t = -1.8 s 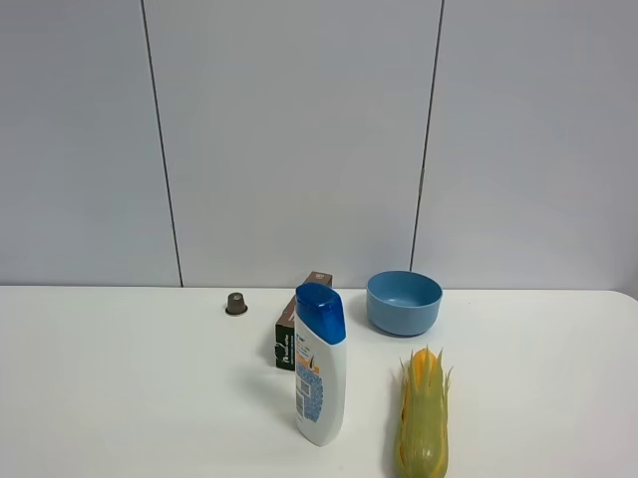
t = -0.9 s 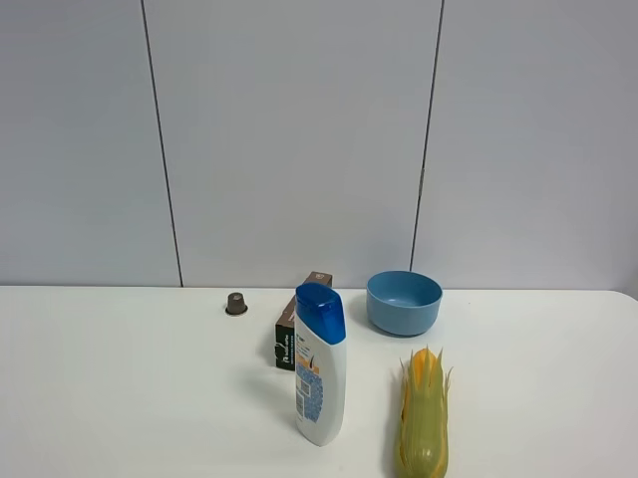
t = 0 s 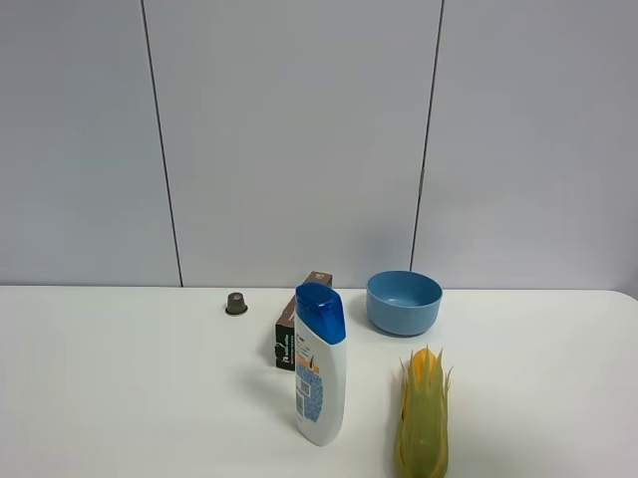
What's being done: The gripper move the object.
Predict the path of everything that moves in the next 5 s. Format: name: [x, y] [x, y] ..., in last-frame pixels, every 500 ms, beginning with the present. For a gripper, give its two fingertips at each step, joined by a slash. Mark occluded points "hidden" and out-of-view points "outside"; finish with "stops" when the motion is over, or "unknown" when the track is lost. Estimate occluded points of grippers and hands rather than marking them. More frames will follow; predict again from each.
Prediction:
blue bowl: [404, 303] [404, 303] [404, 303] [404, 303] [404, 303] [404, 303] [404, 303] [403, 302] [399, 247] [340, 165] [201, 196]
black gripper: outside [588, 133]/[636, 137] [516, 189]/[587, 191] [457, 238]/[537, 241] [424, 272]/[496, 277] [413, 291]/[479, 298] [411, 304]/[471, 311] [431, 297]/[444, 300] [433, 240]/[437, 242] [378, 155]/[382, 157] [241, 174]/[247, 174]

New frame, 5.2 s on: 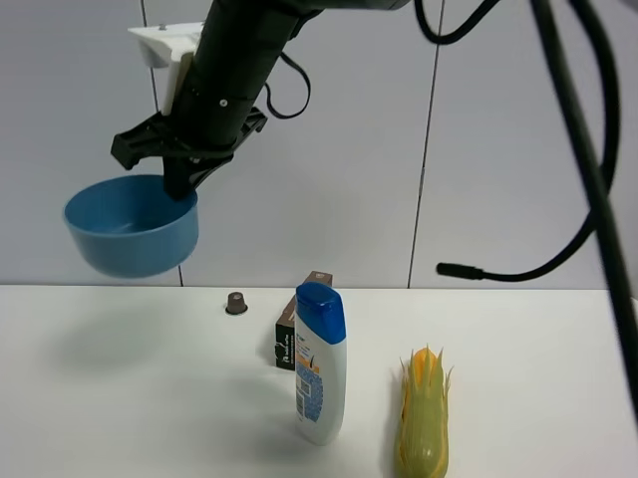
blue bowl: [133, 226] [141, 300] [155, 347] [168, 362] [186, 365] [190, 376] [194, 380] [200, 378] stops
black gripper: [173, 197]/[180, 196] [177, 266]/[184, 263] [187, 311]/[193, 307] [193, 328]/[203, 319] [189, 337]/[218, 313] [182, 322]/[224, 288] [169, 227]/[224, 198] [212, 126]/[272, 105] outside outside outside

